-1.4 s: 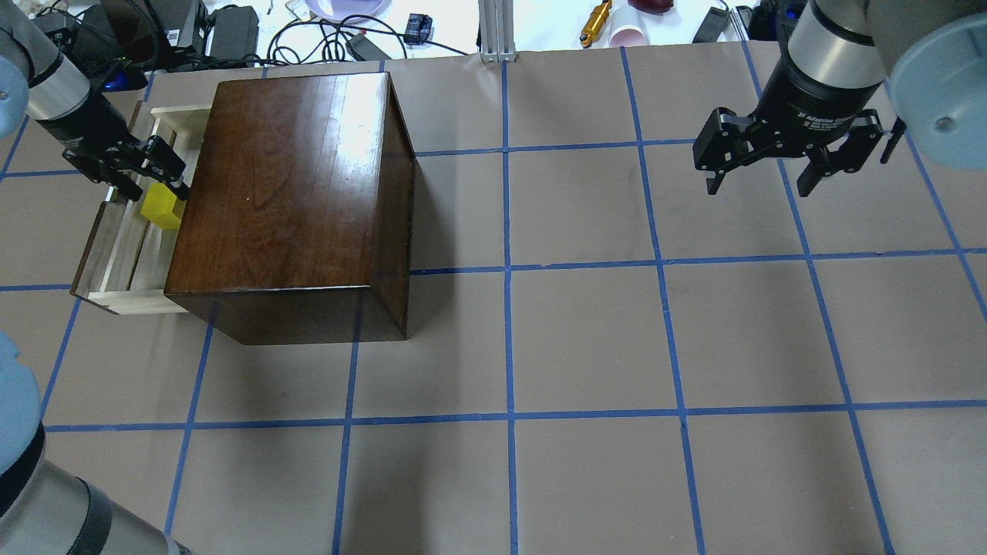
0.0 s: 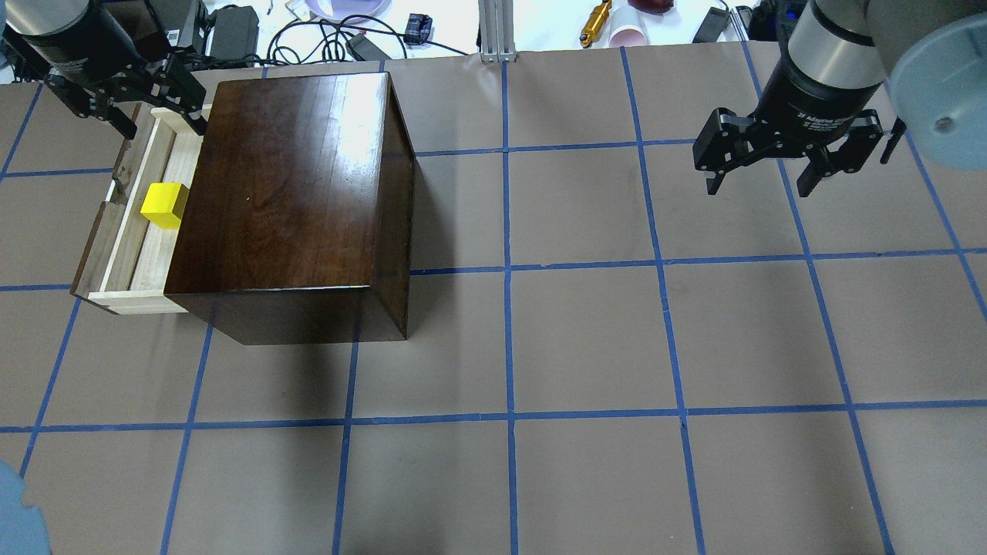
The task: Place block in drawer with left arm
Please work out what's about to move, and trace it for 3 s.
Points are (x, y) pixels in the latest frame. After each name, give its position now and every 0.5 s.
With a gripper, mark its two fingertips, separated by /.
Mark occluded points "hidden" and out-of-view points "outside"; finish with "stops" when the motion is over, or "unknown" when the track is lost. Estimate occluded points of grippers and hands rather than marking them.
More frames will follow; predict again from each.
left gripper: (130, 136)/(202, 129) (185, 140)/(260, 136) (215, 177)/(294, 171) (226, 201)/(307, 195) (231, 214)/(312, 208) stops

